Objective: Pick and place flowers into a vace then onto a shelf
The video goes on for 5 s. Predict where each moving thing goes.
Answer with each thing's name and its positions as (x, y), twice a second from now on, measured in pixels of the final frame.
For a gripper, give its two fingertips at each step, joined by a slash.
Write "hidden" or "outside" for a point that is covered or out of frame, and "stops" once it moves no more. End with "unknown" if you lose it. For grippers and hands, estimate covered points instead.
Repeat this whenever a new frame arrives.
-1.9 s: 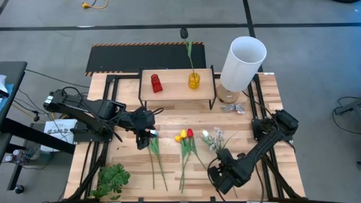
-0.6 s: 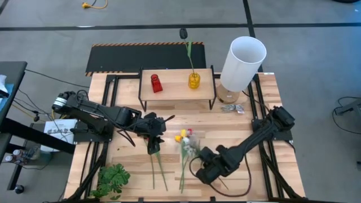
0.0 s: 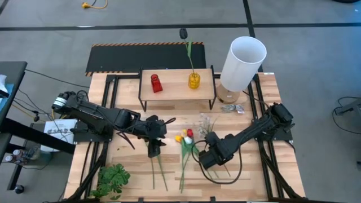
white blossom sprig: (210, 136) (218, 139) (205, 127) (192, 111) (187, 87) (194, 51) (209, 47) (204, 43) (207, 33) (210, 32) (208, 33)
robot's left gripper: (165, 138)/(166, 145) (166, 139)/(167, 145) (167, 140)/(167, 146) (161, 127)/(161, 133) (157, 122)/(157, 129) (159, 115)/(160, 122) (159, 109)/(160, 116) (155, 104)/(157, 111) (153, 103)/(155, 110) stops
robot's right gripper: (215, 148)/(215, 148) (219, 151)/(219, 151) (205, 150)/(205, 150) (198, 126)/(199, 126) (191, 104)/(191, 104) (194, 71)/(194, 70) (206, 68)/(206, 68) (197, 59)/(197, 59) (198, 50)/(198, 50) stops

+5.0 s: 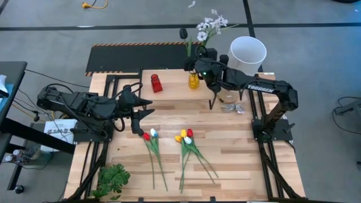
white blossom sprig: (208, 33) (210, 36) (203, 42) (202, 44) (201, 45) stops
robot's left gripper: (153, 102)/(155, 109) (152, 103)/(155, 109) (152, 103)/(154, 110) (152, 103)/(154, 110) (153, 104)/(155, 110) (153, 104)/(155, 111) (153, 104)/(155, 111) (153, 104)/(155, 111) (152, 108)/(153, 115) (149, 120)/(149, 127) (153, 126)/(153, 133)
robot's right gripper: (201, 51)/(201, 51) (203, 54)/(203, 54) (198, 59)/(198, 59) (197, 60)/(198, 60) (196, 60)/(198, 60) (195, 63)/(201, 63) (195, 68)/(201, 68) (192, 74)/(199, 74) (183, 109)/(190, 106) (213, 158)/(217, 153) (223, 183)/(225, 179)

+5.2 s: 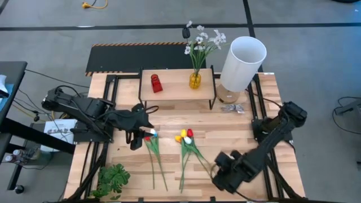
white tulip: (199, 154) (199, 154) (199, 154) (198, 154) (198, 154) (198, 156) (201, 164) (203, 172) (189, 164) (170, 147) (177, 129)
robot's left gripper: (154, 128)/(154, 135) (152, 130)/(152, 137) (152, 132)/(152, 138) (152, 132)/(152, 138) (151, 131)/(151, 138) (151, 131)/(151, 138) (151, 131)/(151, 138) (151, 131)/(151, 138) (152, 131)/(151, 138) (144, 127)/(144, 133) (137, 123)/(138, 129)
robot's right gripper: (218, 172)/(220, 168) (204, 155)/(206, 152) (201, 155)/(205, 147) (197, 155)/(201, 148) (196, 157)/(200, 151) (197, 155)/(198, 153) (198, 155)/(198, 154) (203, 163)/(203, 163) (192, 190)/(192, 190) (167, 142)/(167, 142) (168, 96)/(168, 96)

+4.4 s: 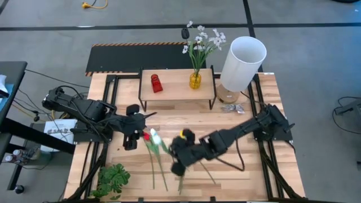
white tulip: (169, 151) (176, 132) (183, 114) (191, 96) (184, 127) (176, 154) (165, 167) (154, 169) (155, 117) (176, 72) (187, 63)
robot's left gripper: (146, 128)/(146, 134) (137, 123)/(138, 129) (138, 121)/(139, 127) (142, 122)/(142, 129) (143, 123)/(143, 130) (143, 125)/(142, 132) (137, 130)/(136, 137) (128, 120)/(128, 126) (129, 116)/(130, 123) stops
robot's right gripper: (169, 153)/(169, 153) (167, 106)/(167, 106) (184, 65)/(184, 65) (188, 93)/(188, 93) (188, 128)/(188, 128) (177, 162)/(177, 162) (161, 181)/(161, 181) (152, 177)/(152, 177) (144, 123)/(144, 123) (177, 66)/(177, 66) (184, 64)/(184, 64)

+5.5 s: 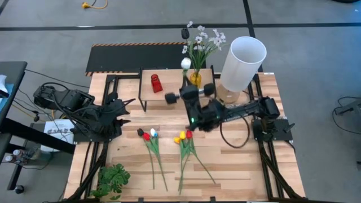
white tulip: (185, 73) (187, 67) (188, 60) (188, 58) (187, 57) (184, 59) (185, 58) (186, 59) (188, 62) (191, 67) (189, 64)
robot's right gripper: (185, 75)/(185, 75) (188, 64)/(188, 64) (188, 59)/(188, 59) (188, 57)/(188, 57) (188, 56)/(188, 56) (184, 59)/(184, 59) (185, 59)/(185, 59) (187, 59)/(187, 59) (186, 60)/(189, 59) (188, 61)/(191, 61) (186, 66)/(191, 65)

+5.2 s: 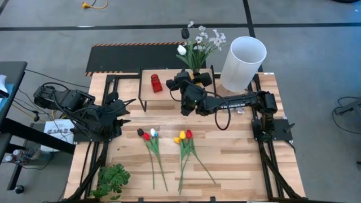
robot's right gripper: (184, 67)/(193, 65) (181, 73)/(192, 70) (175, 96)/(186, 91) (172, 132)/(182, 123) (162, 165)/(164, 153) (205, 151)/(211, 143) (204, 161)/(210, 154) (201, 159)/(209, 154) (198, 160)/(204, 154) stops

